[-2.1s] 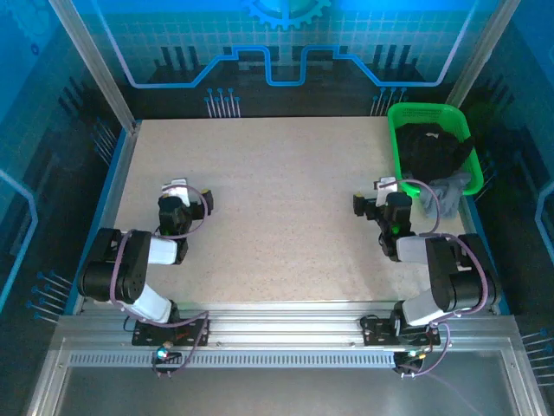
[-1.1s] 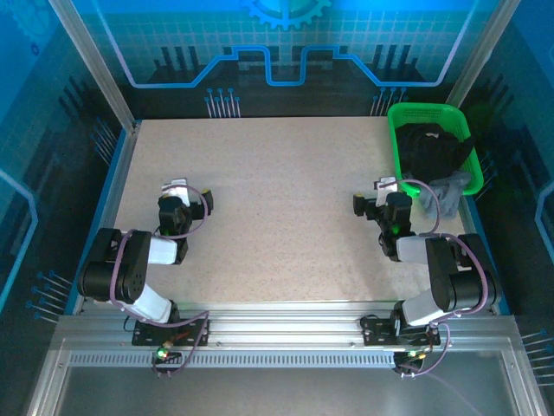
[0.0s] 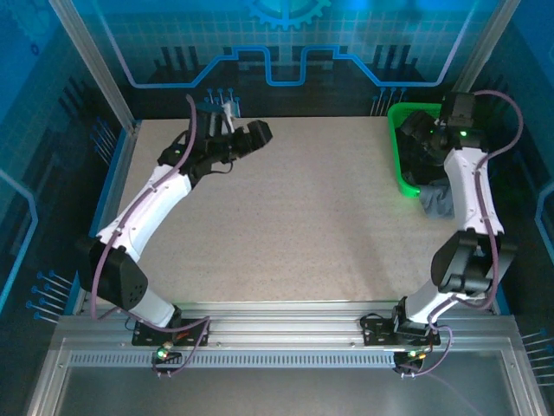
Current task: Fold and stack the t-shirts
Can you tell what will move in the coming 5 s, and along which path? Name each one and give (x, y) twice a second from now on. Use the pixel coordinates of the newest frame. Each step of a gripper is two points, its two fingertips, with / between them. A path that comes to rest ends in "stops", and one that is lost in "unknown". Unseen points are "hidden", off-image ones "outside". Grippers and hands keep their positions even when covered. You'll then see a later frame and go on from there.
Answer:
black t-shirt: (430, 152) (430, 152) (426, 149) (416, 133) (369, 130) (253, 183) (229, 193) (228, 193) (227, 190) (222, 179) (219, 175)
robot's left gripper: (247, 144)/(268, 132) (260, 150)/(275, 140) (256, 151)/(269, 143) (261, 154)/(273, 145) (251, 155)/(265, 146) (177, 159)/(195, 146) (203, 194)/(221, 180) (212, 204)/(225, 193) (227, 180)/(227, 180) (208, 109)/(208, 108) (183, 94)/(183, 94)
robot's right gripper: (410, 126)/(432, 145) (407, 133)/(417, 156) (408, 153)/(408, 153) (414, 99)/(414, 99) outside (210, 147)/(229, 144) (301, 183)/(316, 189) (301, 205)/(316, 213) (302, 218)/(315, 226) (288, 220)/(301, 229) (254, 205)/(264, 217)

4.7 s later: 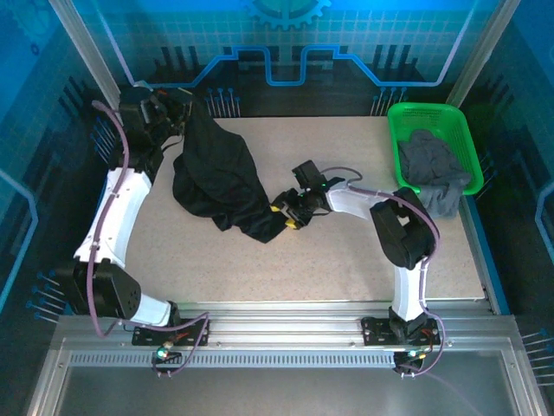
black t-shirt: (221, 176) (217, 174) (239, 143) (254, 112) (264, 120) (276, 170) (282, 196) (282, 196) (282, 196) (282, 196) (287, 194)
robot's left gripper: (189, 95)/(189, 95) (180, 94)/(180, 93) (153, 47)/(153, 47) (120, 22)/(120, 22) (90, 11)/(90, 11) (188, 86)/(189, 76) (189, 179)/(194, 168) (182, 229)/(188, 218) (178, 226)/(185, 213) (176, 224)/(184, 211) (177, 228)/(185, 216)
robot's right gripper: (274, 210)/(286, 222) (261, 211)/(262, 211) (313, 134)/(314, 135) (360, 99)/(361, 99) (411, 82)/(412, 82) (357, 89)/(371, 96) (348, 156)/(364, 164) (339, 216)/(353, 222) (253, 220)/(269, 214) (244, 224)/(249, 221) (257, 207)/(257, 207)

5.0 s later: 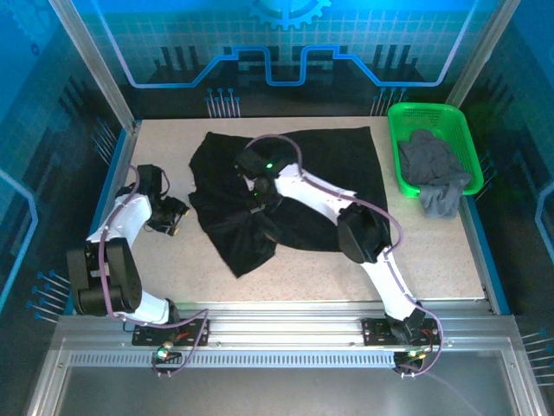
black t-shirt: (287, 194) (292, 189) (293, 189) (293, 189) (293, 189) (287, 191) (277, 195) (273, 198) (273, 198) (269, 186) (261, 156)
robot's left gripper: (177, 227)/(184, 216) (198, 223)/(205, 213) (211, 228)/(220, 217) (219, 218)/(225, 209) (225, 219)/(228, 215) (209, 201)/(209, 201) (169, 209)/(170, 209) (170, 214)/(170, 214) (170, 214)/(170, 214) (178, 208)/(178, 208) (161, 125)/(162, 125)
robot's right gripper: (256, 208)/(257, 208) (272, 202)/(273, 202) (279, 201)/(279, 201) (279, 204)/(279, 204) (279, 204)/(279, 204) (291, 197)/(303, 198) (372, 243)/(381, 251) (367, 256)/(374, 266) (363, 254)/(369, 263) (363, 228)/(363, 228) (380, 120)/(381, 120)

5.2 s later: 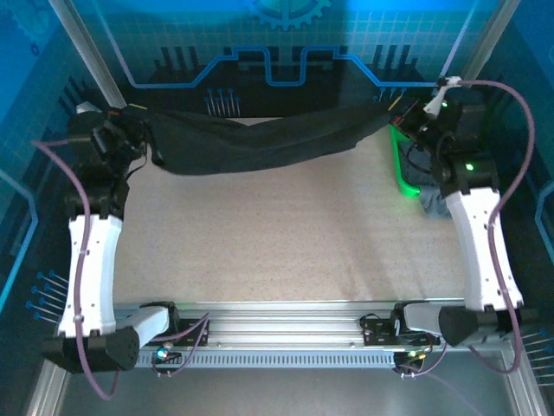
black t-shirt: (258, 140) (255, 168) (258, 168) (262, 169) (265, 169) (265, 171) (265, 174) (261, 180) (259, 186) (260, 190) (264, 198)
robot's left gripper: (142, 109)/(142, 109) (110, 53)/(110, 53) (129, 30)/(129, 30) (140, 125)/(139, 118) (181, 233)/(187, 215) (200, 247)/(207, 233) (204, 248)/(204, 248) (182, 252)/(182, 251) (180, 265)/(180, 264) (184, 272)/(184, 272) (188, 287)/(188, 286)
robot's right gripper: (396, 104)/(396, 105) (413, 62)/(413, 63) (390, 39)/(391, 40) (410, 114)/(412, 115) (380, 202)/(392, 214) (371, 210)/(383, 220) (365, 214)/(378, 223) (363, 219)/(375, 229) (360, 229)/(371, 240) (363, 237)/(364, 238) (379, 243)/(379, 243)

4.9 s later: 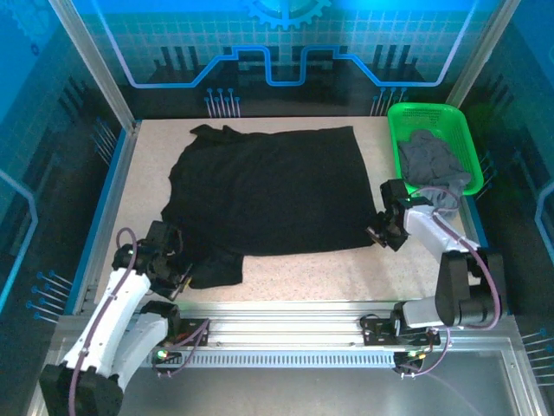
black t-shirt: (264, 198) (266, 202) (270, 199) (270, 197) (269, 196) (268, 195) (267, 195) (267, 197) (269, 186) (269, 180) (269, 179)
robot's left gripper: (186, 283)/(186, 283) (191, 288)/(197, 279) (184, 259)/(193, 245) (180, 236)/(185, 229) (168, 220)/(177, 209) (191, 276)/(202, 264) (198, 280)/(198, 279) (198, 276)/(198, 276) (194, 219)/(194, 219) (189, 190)/(189, 190) (187, 190)/(187, 190)
robot's right gripper: (377, 240)/(378, 240) (379, 249)/(380, 249) (385, 223)/(386, 224) (385, 224)/(385, 225) (378, 224)/(379, 224) (377, 224)/(378, 224) (377, 232)/(377, 232) (380, 241)/(381, 242) (380, 214)/(380, 214) (372, 193)/(373, 194) (367, 186)/(368, 187)

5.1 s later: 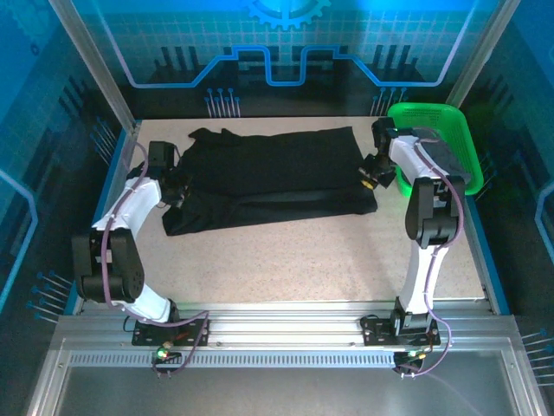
black t-shirt: (269, 179) (269, 179) (269, 179) (269, 179) (271, 180) (276, 214) stops
robot's left gripper: (187, 191)/(187, 190) (190, 186)/(192, 180) (172, 222)/(179, 207) (176, 240)/(181, 228) (173, 230)/(173, 229) (170, 260)/(170, 259) (170, 256)/(174, 239) (217, 263)/(221, 245) (225, 245)/(226, 242) (241, 213)/(241, 213) (224, 218)/(241, 204)
robot's right gripper: (367, 185)/(368, 185) (361, 176)/(366, 179) (363, 195)/(378, 204) (363, 204)/(374, 212) (369, 207)/(369, 207) (379, 253)/(380, 254) (364, 227)/(380, 236) (314, 214)/(328, 220) (316, 217)/(327, 222) (318, 217)/(328, 221) (321, 216)/(332, 221)

